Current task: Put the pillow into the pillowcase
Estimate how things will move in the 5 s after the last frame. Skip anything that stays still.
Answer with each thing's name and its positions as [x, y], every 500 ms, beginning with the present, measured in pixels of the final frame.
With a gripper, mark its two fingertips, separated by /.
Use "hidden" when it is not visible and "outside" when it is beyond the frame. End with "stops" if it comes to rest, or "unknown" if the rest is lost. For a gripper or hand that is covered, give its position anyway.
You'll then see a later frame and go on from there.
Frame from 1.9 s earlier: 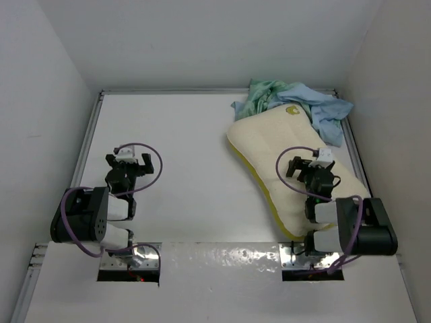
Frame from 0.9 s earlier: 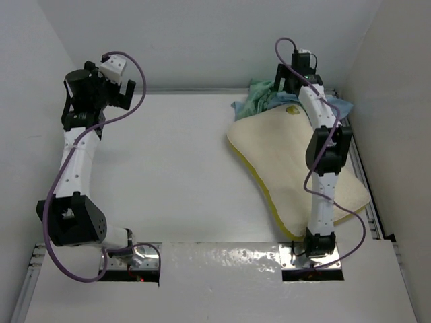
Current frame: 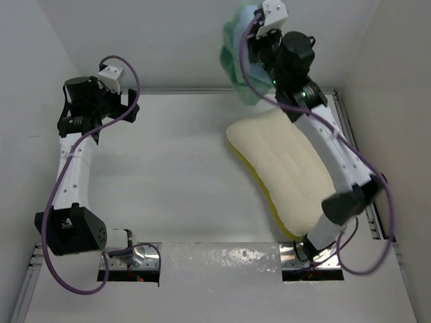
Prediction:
green and blue pillowcase: [248, 55] [205, 150] [198, 182] [198, 185] [177, 134] [158, 97] [155, 128] [168, 164] [173, 182] [172, 182] [179, 142]
robot's left gripper: [113, 98]/[139, 107] [82, 71]/[115, 76] [144, 137]/[159, 147] [141, 195]/[155, 206] [112, 142]/[113, 142] [39, 48]/[41, 48] [48, 50]/[49, 51] [114, 123]/[130, 129] [186, 189]/[187, 211] [180, 206]/[176, 224] [151, 131]/[152, 132]
robot's right gripper: [248, 31]/[249, 31] [205, 65]/[209, 63] [219, 151]/[222, 149] [225, 206]/[239, 190] [228, 164]/[228, 163] [249, 65]/[250, 65] [236, 98]/[236, 98] [230, 135]/[230, 135] [228, 127]/[228, 127] [235, 138]/[235, 138] [244, 131]/[244, 131]

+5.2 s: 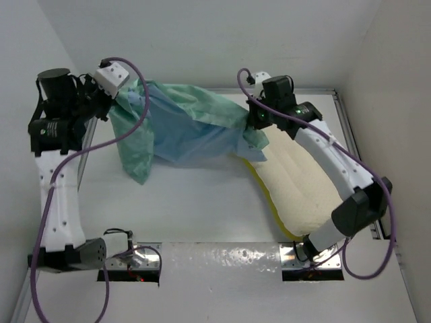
green and blue pillowcase: [182, 126] [180, 127] [212, 151] [197, 174] [195, 175] [191, 175] [174, 178] [172, 178] [171, 177] [169, 166] [167, 155]
robot's left gripper: [114, 95]/[115, 96] [87, 76]/[89, 77] [162, 151]/[163, 152] [138, 178]/[146, 195] [165, 125]/[180, 139] [158, 139]/[159, 139] [116, 178]/[130, 181] [179, 162]/[182, 181] [177, 168]/[178, 170] [154, 137]/[155, 138] [165, 124]/[166, 125]
robot's right gripper: [249, 121]/[249, 121] [266, 114]/[266, 113] [204, 56]/[227, 54] [226, 121]/[233, 120] [226, 162]/[243, 161] [221, 164]/[222, 164] [184, 101]/[198, 102] [220, 178]/[237, 171] [217, 203]/[224, 199] [199, 122]/[211, 120] [236, 149]/[255, 137]

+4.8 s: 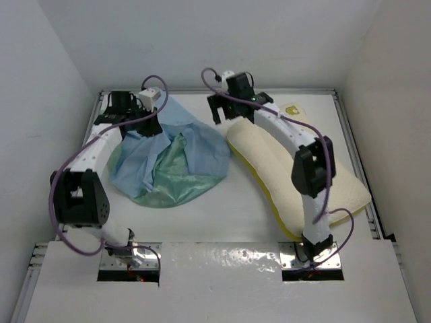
cream pillow with yellow edge: [297, 170] [293, 175] [276, 180] [247, 188] [241, 189] [229, 197] [221, 190] [222, 176] [222, 176] [219, 176] [219, 165]
green and blue pillowcase: [167, 155] [167, 155] [166, 155] [164, 155] [163, 154] [159, 156] [156, 145] [161, 125] [162, 124] [162, 124] [158, 122]
robot's left gripper: [162, 130]/[162, 130] [165, 120]/[165, 120] [163, 120]/[164, 120] [165, 123]/[165, 123] [175, 125]/[176, 126] [175, 121]/[176, 122] [173, 137]/[173, 138] [165, 143]/[177, 159] [142, 156]/[150, 159] [146, 154]/[148, 155] [144, 155]/[145, 155]
robot's right gripper: [214, 118]/[234, 110] [251, 157]/[252, 156] [234, 166]/[235, 164] [202, 175]/[214, 156] [211, 150]/[226, 143] [200, 161]/[201, 160] [188, 151]/[189, 151] [206, 119]/[223, 119] [188, 158]/[201, 142] [180, 186]/[190, 166] [193, 149]/[194, 149]

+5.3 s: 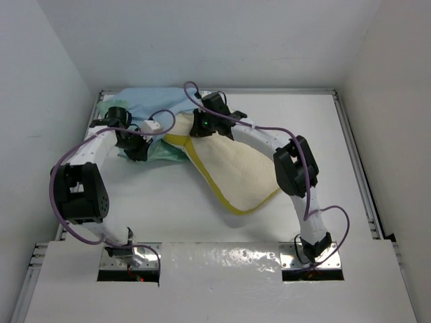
cream pillow with yellow edge: [222, 153] [219, 144] [221, 145] [217, 148] [211, 159] [207, 167] [216, 163] [230, 157] [228, 157] [222, 152] [218, 138]
green and blue pillowcase: [154, 121] [152, 125] [152, 127] [149, 125] [149, 121] [153, 122] [168, 121] [189, 114] [193, 114] [194, 112] [183, 111]
robot's left gripper: [146, 159]/[146, 160] [153, 154]/[159, 165] [180, 111]/[192, 121] [188, 109]/[189, 110] [190, 109]/[191, 110] [194, 105]/[194, 105] [211, 124]/[212, 125] [180, 126]/[188, 136] [145, 142]/[159, 144] [156, 143]/[156, 143] [171, 143]/[171, 144]
robot's right gripper: [193, 133]/[194, 133] [176, 148]/[194, 144] [209, 102]/[227, 99] [212, 116]/[220, 116] [213, 125]/[213, 125] [209, 135]/[209, 135] [217, 116]/[218, 116] [233, 115]/[253, 116] [180, 161]/[195, 145] [191, 151]/[191, 150] [189, 109]/[190, 109]

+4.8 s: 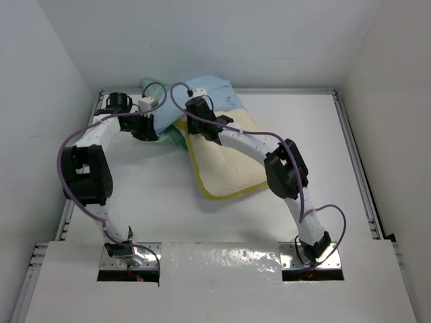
cream pillow with yellow edge: [220, 142] [216, 132] [212, 134] [212, 134] [209, 140] [196, 156] [204, 155] [213, 151] [213, 151] [211, 148] [199, 133]
green and blue pillowcase: [193, 109] [172, 113] [171, 123] [168, 125] [168, 124] [176, 122] [189, 122] [194, 121] [198, 120] [200, 120] [191, 113]
robot's left gripper: [158, 139]/[159, 140] [176, 151]/[177, 153] [176, 119]/[179, 122] [193, 98]/[207, 109] [206, 108]/[206, 108] [220, 103]/[221, 104] [224, 139]/[224, 140] [168, 130]/[174, 135] [142, 153]/[158, 154] [161, 158]/[162, 158] [161, 145]/[161, 145]
robot's right gripper: [191, 125]/[192, 125] [183, 127]/[186, 127] [207, 117]/[209, 116] [223, 114]/[240, 113] [226, 119]/[226, 119] [209, 132]/[209, 132] [230, 128]/[230, 128] [225, 132]/[242, 128] [176, 166]/[195, 152] [185, 168]/[186, 168] [173, 125]/[174, 125]

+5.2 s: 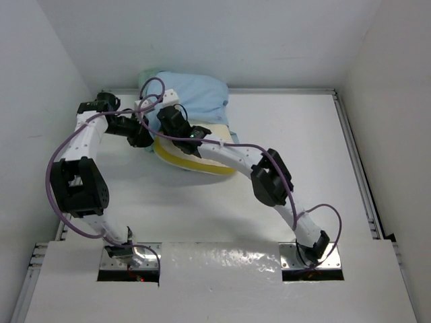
cream pillow with yellow edge: [194, 127] [191, 133] [193, 135] [192, 137] [191, 138] [188, 135] [190, 134] [191, 142] [191, 146] [191, 130] [187, 69]
green and blue pillowcase: [187, 110] [174, 118] [176, 120] [176, 119] [176, 117] [180, 115] [183, 115] [189, 123] [187, 125] [187, 119] [189, 96]
robot's left gripper: [157, 145]/[157, 146] [126, 157]/[130, 158] [132, 162]/[137, 164] [157, 171]/[160, 186] [155, 177]/[156, 180] [134, 164]/[142, 176] [140, 165]/[140, 166] [139, 166]/[140, 167] [145, 179]/[145, 180] [142, 161]/[143, 161] [110, 40]/[111, 41]
robot's right gripper: [169, 121]/[170, 120] [156, 145]/[174, 132] [219, 92]/[219, 92] [237, 121]/[244, 122] [228, 134]/[238, 133] [238, 144]/[239, 144] [239, 150]/[239, 150] [241, 155]/[243, 155] [238, 166]/[251, 164] [247, 165]/[248, 165] [266, 49]/[266, 49]

